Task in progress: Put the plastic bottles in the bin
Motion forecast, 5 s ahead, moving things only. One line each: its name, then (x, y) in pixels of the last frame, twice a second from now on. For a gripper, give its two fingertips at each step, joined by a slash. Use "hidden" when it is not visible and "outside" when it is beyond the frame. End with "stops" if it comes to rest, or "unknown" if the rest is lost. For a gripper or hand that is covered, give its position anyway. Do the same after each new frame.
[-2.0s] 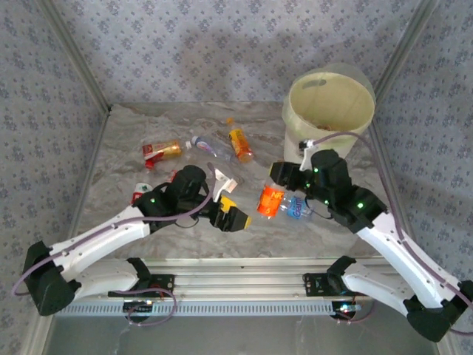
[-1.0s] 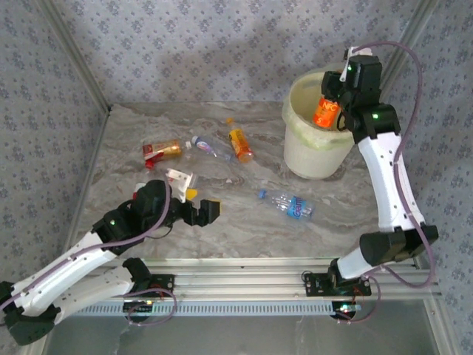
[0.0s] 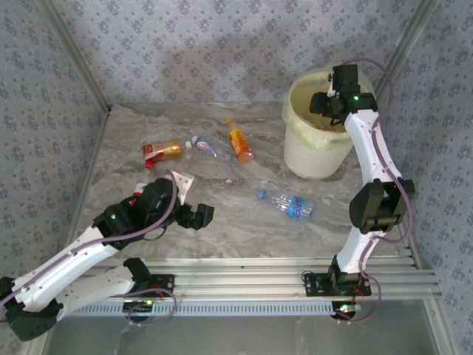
clear cola bottle with red label: (179, 175) (179, 175) (179, 175) (179, 175) (179, 175) (179, 175) (183, 176) (198, 177) (224, 187) (239, 194) (244, 196)
robot's left gripper: (185, 198)/(211, 208) (183, 197)/(209, 207) (172, 192)/(199, 197) (165, 184)/(192, 187) (162, 183)/(187, 185) (161, 185)/(186, 187) (169, 187)/(185, 189) (186, 184)/(200, 185) (217, 201)/(229, 203) (233, 207)/(243, 211) (238, 209)/(247, 213)
robot's right gripper: (317, 105)/(333, 108) (318, 104)/(340, 109) (302, 131)/(326, 135) (266, 179)/(289, 177) (253, 194)/(275, 191) (253, 193)/(275, 191) (254, 194)/(276, 192) (255, 193)/(276, 193) (248, 184)/(266, 186) (240, 177)/(257, 179) (243, 175)/(255, 177)

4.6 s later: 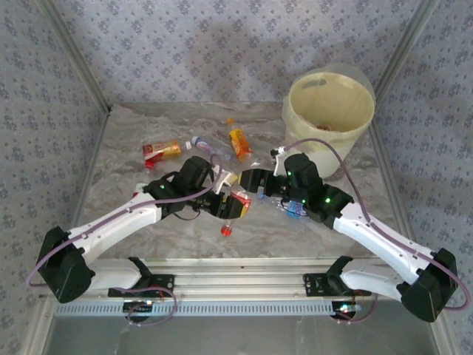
clear cola bottle with red label: (242, 195) (246, 195) (260, 185) (299, 141) (331, 93) (332, 91) (321, 101) (317, 108) (314, 110) stops
robot's left gripper: (235, 208)/(244, 211) (238, 209)/(248, 212) (235, 200)/(250, 209) (217, 190)/(231, 203) (214, 193)/(228, 205) (212, 195)/(227, 207) (211, 196)/(226, 208) (211, 197)/(226, 209) (209, 198)/(225, 209) (208, 202)/(223, 217) (202, 197)/(219, 213)
robot's right gripper: (240, 177)/(257, 179) (243, 175)/(254, 177) (257, 171)/(267, 172) (303, 123)/(318, 125) (335, 68)/(351, 73) (334, 72)/(348, 76) (313, 86)/(326, 89) (313, 100)/(331, 108) (325, 93)/(347, 102) (307, 144)/(334, 146) (280, 192)/(306, 188)

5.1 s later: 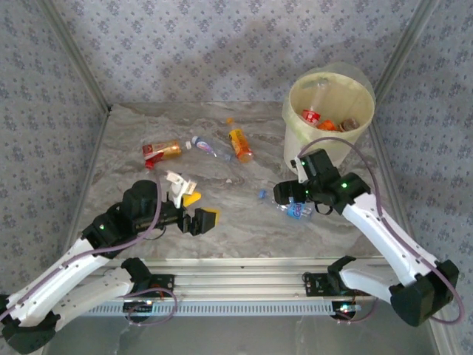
blue-label water bottle: (287, 204) (287, 204) (285, 206) (281, 210) (278, 209) (279, 195) (300, 153) (321, 111) (331, 107) (334, 120) (334, 120)
robot's left gripper: (201, 197)/(219, 212) (201, 196)/(218, 211) (202, 197)/(220, 212) (202, 198)/(221, 213) (202, 199)/(220, 213) (202, 197)/(220, 212) (198, 185)/(214, 199) (191, 183)/(207, 196) (187, 185)/(206, 197) (183, 189)/(203, 201) (171, 190)/(197, 199)
robot's right gripper: (279, 194)/(305, 189) (275, 203)/(301, 195) (272, 211)/(296, 200) (269, 216)/(291, 205) (269, 213)/(286, 205) (261, 194)/(278, 186) (264, 140)/(283, 133) (306, 89)/(328, 89) (333, 94)/(355, 98) (330, 99)/(358, 104) (313, 115)/(342, 119)

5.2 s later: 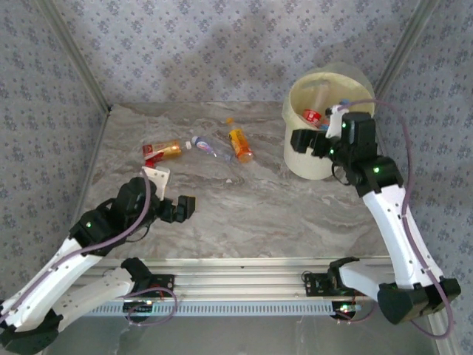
water bottle with red and white label: (143, 190) (143, 190) (143, 190) (144, 191) (147, 192) (162, 177) (201, 174) (222, 180) (239, 181) (266, 159) (294, 137)
robot's left gripper: (164, 190)/(192, 197) (141, 193)/(169, 190) (127, 203)/(153, 193) (135, 205)/(157, 196) (140, 207)/(156, 201) (151, 195)/(165, 192) (196, 192)/(207, 192) (221, 201)/(230, 205) (228, 203)/(238, 207) (226, 196)/(240, 204) (216, 187)/(227, 200)
robot's right gripper: (296, 134)/(323, 136) (247, 180)/(270, 175) (225, 196)/(248, 188) (224, 197)/(247, 189) (227, 198)/(250, 190) (229, 194)/(253, 190) (233, 179)/(253, 181) (226, 175)/(243, 177) (227, 174)/(239, 176) (237, 171)/(248, 172) (286, 129)/(300, 129)

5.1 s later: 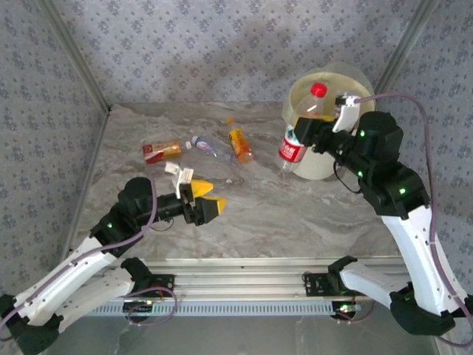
water bottle with red and white label: (299, 133) (313, 125) (327, 116) (341, 108) (330, 109) (326, 109) stops
robot's left gripper: (213, 187)/(225, 200) (201, 182)/(213, 196) (197, 184)/(211, 197) (196, 188)/(211, 200) (196, 190)/(213, 200) (195, 184)/(218, 190) (199, 168)/(225, 165) (203, 154)/(226, 146) (206, 159)/(225, 148) (210, 160)/(226, 150) (212, 163)/(222, 156)
robot's right gripper: (297, 119)/(313, 119) (327, 81)/(345, 83) (343, 80)/(359, 84) (338, 92)/(356, 101) (336, 92)/(359, 105) (328, 120)/(353, 130) (299, 172)/(321, 175) (290, 188)/(312, 189) (289, 193)/(311, 194) stops

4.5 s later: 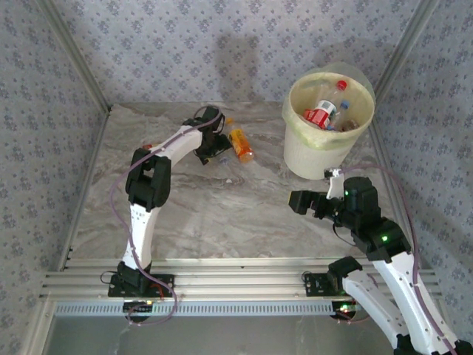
clear bottle with purple label: (214, 149) (212, 152) (214, 155) (222, 166) (232, 179) (239, 188) (243, 186) (258, 169) (288, 132) (318, 96) (318, 93)
robot's left gripper: (210, 160)/(226, 149) (212, 163)/(222, 156) (210, 171)/(221, 166) (224, 190)/(235, 192) (229, 201)/(239, 205) (233, 204)/(243, 209) (235, 205)/(246, 210) (229, 196)/(245, 207) (217, 191)/(233, 204) (214, 194)/(232, 206) (210, 194)/(229, 206)
robot's right gripper: (290, 195)/(312, 196) (289, 195)/(312, 197) (282, 192)/(301, 196) (267, 180)/(284, 186) (243, 175)/(260, 179) (237, 175)/(252, 177) (240, 174)/(250, 176) (261, 157)/(271, 158) (321, 96)/(337, 98) (327, 72)/(343, 76) (316, 78)/(331, 82)

